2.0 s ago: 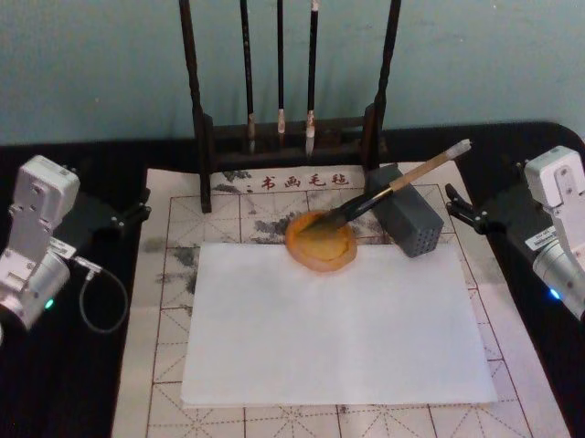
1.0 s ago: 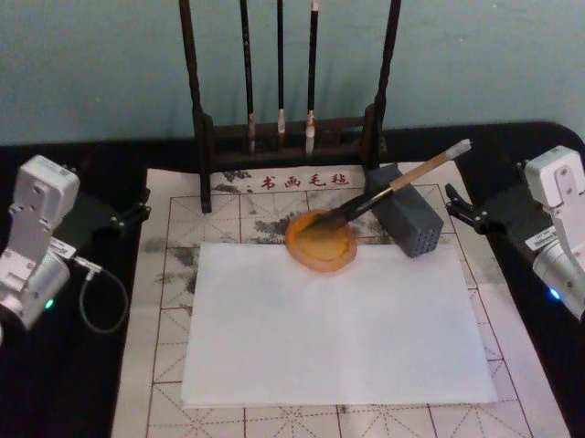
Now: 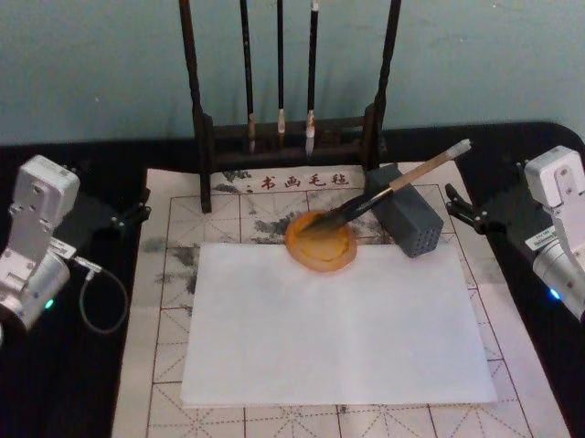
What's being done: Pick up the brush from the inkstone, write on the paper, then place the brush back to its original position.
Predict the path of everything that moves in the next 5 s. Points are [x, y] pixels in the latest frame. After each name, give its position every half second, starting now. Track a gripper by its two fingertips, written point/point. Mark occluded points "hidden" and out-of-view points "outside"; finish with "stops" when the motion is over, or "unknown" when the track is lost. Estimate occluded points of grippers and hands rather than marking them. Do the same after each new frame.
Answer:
robot's right gripper: [451, 186]/[502, 157] [451, 186]/[502, 157] [449, 187]/[501, 158] [438, 201]/[487, 183] [434, 188]/[476, 189] [433, 172]/[468, 186] [428, 161]/[460, 181] [424, 153]/[451, 178] [417, 146]/[443, 173] stops

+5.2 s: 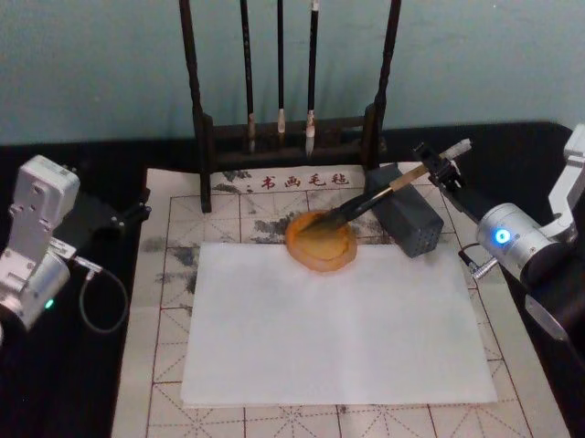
large calligraphy brush with wooden handle: [381, 193] [381, 193] [381, 193] [381, 192] [381, 192] [383, 181] [386, 168] [389, 162] [392, 156] [380, 163] [382, 159]
robot's right gripper: [414, 142]/[437, 173] [414, 142]/[437, 172] [417, 146]/[433, 167] [424, 155]/[429, 161] [424, 155]/[429, 161] [426, 143]/[431, 150] [425, 126]/[430, 131] [430, 112]/[436, 116] [422, 113]/[429, 114] [405, 121]/[412, 122] [409, 116]/[417, 117]

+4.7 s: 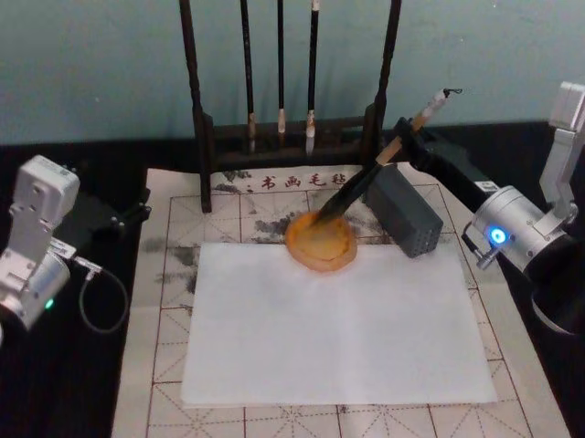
large calligraphy brush with wooden handle: [378, 163] [386, 157] [381, 163] [377, 169] [351, 189] [319, 212] [294, 224] [282, 228] [277, 233] [280, 237] [288, 237]
robot's right gripper: [404, 120]/[411, 121] [414, 114]/[422, 114] [423, 102]/[431, 101] [409, 121]/[416, 119] [383, 153]/[389, 149] [339, 169]/[346, 163] [310, 186]/[317, 179] [298, 189]/[305, 182] [292, 194]/[300, 187] [295, 198]/[303, 191] [304, 199]/[311, 192]

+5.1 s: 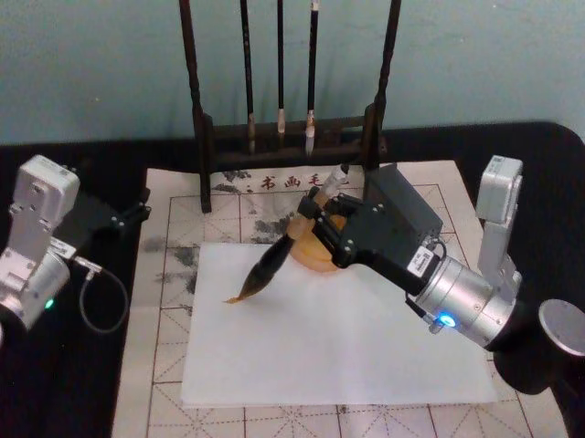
large calligraphy brush with wooden handle: [290, 237] [304, 234] [319, 225] [346, 192] [372, 158] [380, 167] [382, 174] [380, 177] [378, 180] stops
robot's right gripper: [306, 198]/[314, 191] [320, 199]/[327, 191] [336, 188]/[344, 180] [386, 119]/[393, 117] [414, 102]/[420, 105] [416, 127]/[422, 132] [415, 136]/[421, 141] [414, 139]/[419, 144] [414, 144]/[419, 149] stops

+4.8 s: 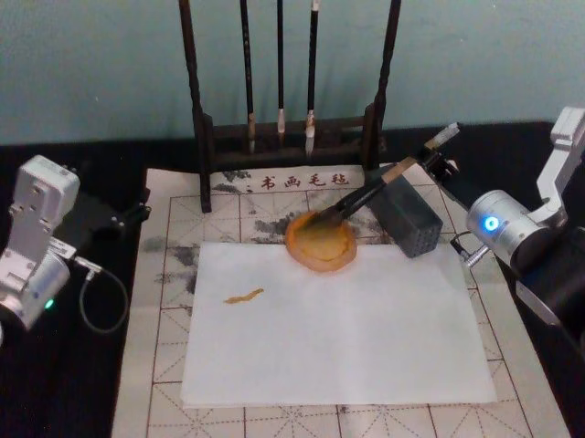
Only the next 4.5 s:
robot's right gripper: [415, 145]/[420, 151] [408, 139]/[424, 156] [404, 133]/[429, 163] [416, 138]/[442, 168] [434, 160]/[466, 181] [413, 192]/[458, 188] [395, 230]/[443, 206] stops

